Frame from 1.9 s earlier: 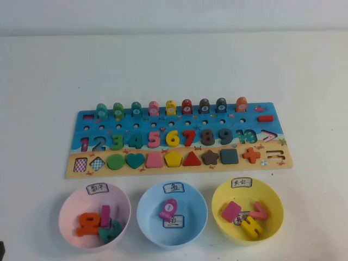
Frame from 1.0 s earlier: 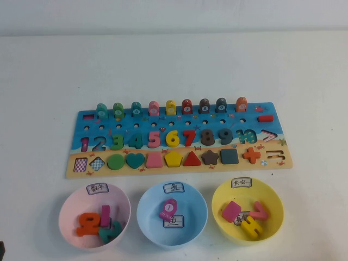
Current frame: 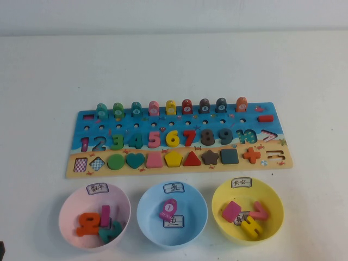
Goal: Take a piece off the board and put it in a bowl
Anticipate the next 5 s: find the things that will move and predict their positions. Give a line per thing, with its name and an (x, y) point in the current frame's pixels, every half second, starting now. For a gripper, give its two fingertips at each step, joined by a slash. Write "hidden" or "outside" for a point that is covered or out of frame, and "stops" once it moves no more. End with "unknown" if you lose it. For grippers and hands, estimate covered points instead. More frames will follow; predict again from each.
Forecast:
orange plus-shaped piece: (252, 155) (252, 155) (252, 155) (252, 155) (252, 155) (252, 155) (252, 155) (252, 155) (252, 155) (253, 155) (260, 141)
robot's right gripper: outside outside (347, 167)/(347, 167) (295, 138)/(295, 138) (268, 144)/(282, 145) (241, 156)/(259, 153) (243, 149)/(263, 148) (243, 158)/(262, 156) (241, 157)/(261, 156) (245, 157)/(261, 156) (253, 131)/(270, 129)

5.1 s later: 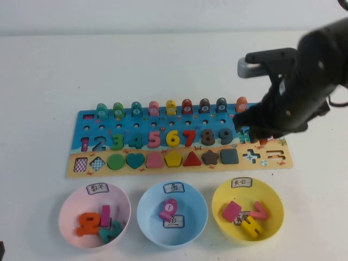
orange plus-shaped piece: (262, 138) hidden hidden hidden hidden hidden (245, 216) hidden (244, 214) stops
robot's right gripper: (255, 135)/(272, 132) (263, 206)/(281, 202) (259, 207)/(276, 203) (256, 211)/(273, 206) (255, 218)/(271, 213) (254, 222)/(271, 217) (250, 216)/(269, 211) (245, 212)/(255, 209) (285, 218)/(286, 218) outside outside

